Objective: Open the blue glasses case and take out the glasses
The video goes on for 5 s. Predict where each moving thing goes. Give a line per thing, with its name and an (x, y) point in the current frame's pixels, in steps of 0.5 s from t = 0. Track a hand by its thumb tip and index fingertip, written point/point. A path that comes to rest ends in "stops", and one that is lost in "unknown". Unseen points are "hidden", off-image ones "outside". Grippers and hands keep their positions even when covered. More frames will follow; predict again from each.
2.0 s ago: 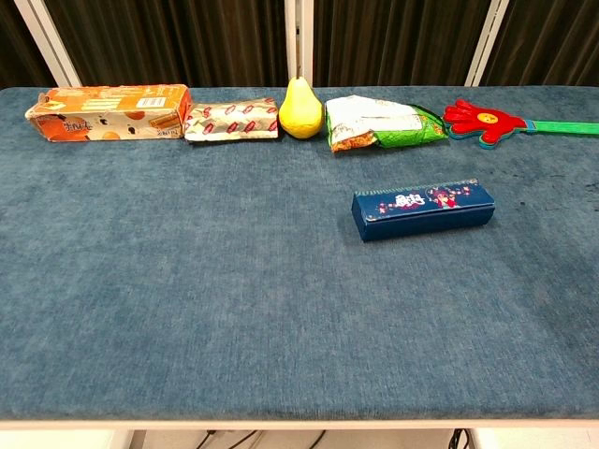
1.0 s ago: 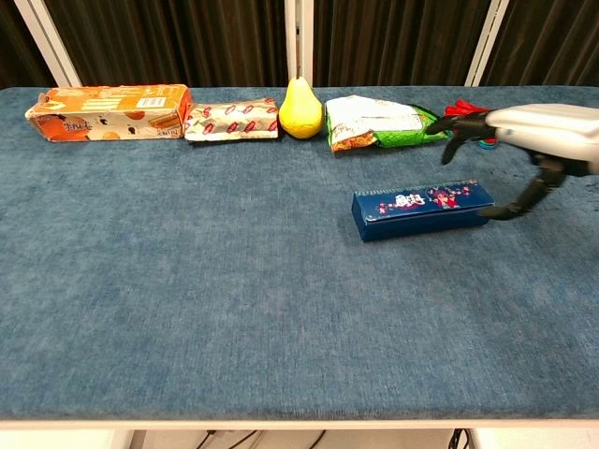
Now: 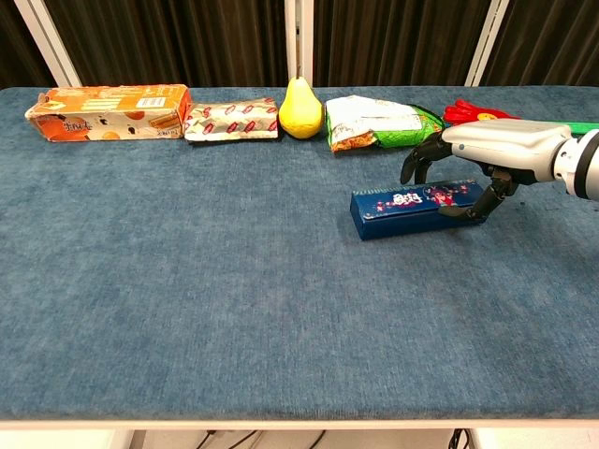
blue glasses case: (419, 209) (405, 212) (392, 205) (386, 196) (383, 194) (383, 195) (316, 208) (296, 212) (303, 208) (334, 191) (353, 186)
wire-frame glasses: hidden hidden hidden (396, 207) (396, 207) (396, 207) (334, 215) (314, 220) hidden hidden (384, 177)
five-fingered robot hand: (440, 210)/(419, 185) (425, 209)/(403, 187) (398, 192)/(377, 169) (377, 167)/(345, 134) (420, 143)/(396, 138) (487, 155)/(461, 180) (405, 165)/(382, 184) (299, 172)/(270, 187) (261, 225)/(241, 237) (365, 225)/(346, 238) (456, 163)/(425, 182)

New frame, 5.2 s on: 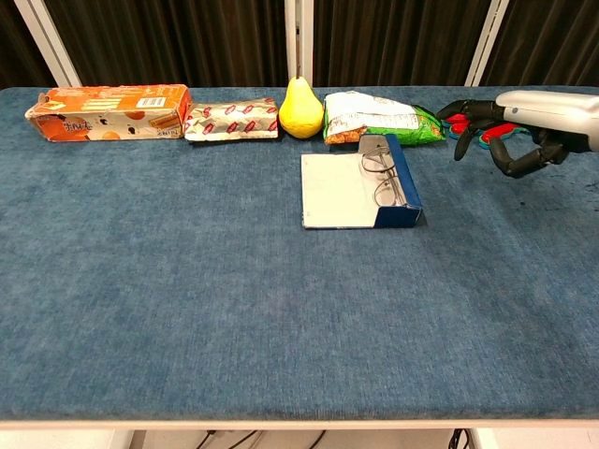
blue glasses case: (360, 184) (339, 195) (278, 235) (272, 253) (313, 248) (348, 242) (351, 241) (351, 241) (352, 237) (350, 216) (342, 189)
wire-frame glasses: (384, 177) (360, 183) (282, 208) (267, 220) (302, 216) (333, 212) (335, 212) (334, 212) (335, 209) (331, 189) (330, 175)
five-fingered robot hand: (493, 138)/(457, 159) (395, 143)/(377, 167) (308, 172)/(289, 179) (304, 220)/(279, 186) (343, 207)/(329, 184) (372, 193)/(360, 177) (352, 195)/(340, 179) (339, 197)/(328, 184) (340, 192)/(331, 182) (335, 171)/(327, 161) (328, 145)/(324, 135)

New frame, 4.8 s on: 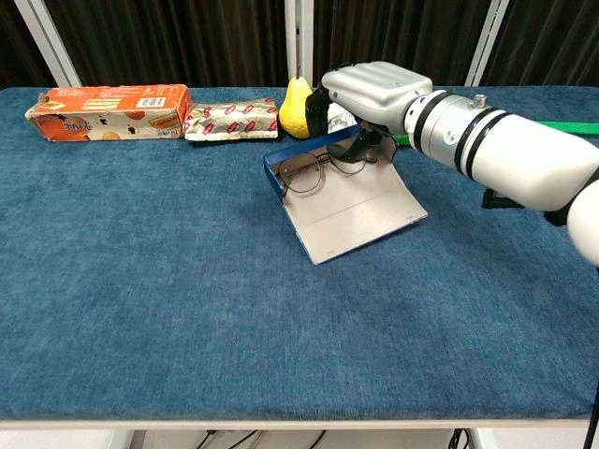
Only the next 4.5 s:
wire-frame glasses: (325, 167) (338, 185) (344, 202) (345, 206) (345, 207) (339, 203) (298, 221) (241, 265) (232, 272) (232, 272)
five-fingered robot hand: (328, 148)/(321, 138) (329, 141)/(328, 130) (335, 155)/(316, 116) (347, 182)/(330, 158) (350, 201)/(340, 192) (342, 198)/(337, 196) (302, 212)/(298, 211) (302, 216)/(276, 182) (377, 169)/(320, 84) outside

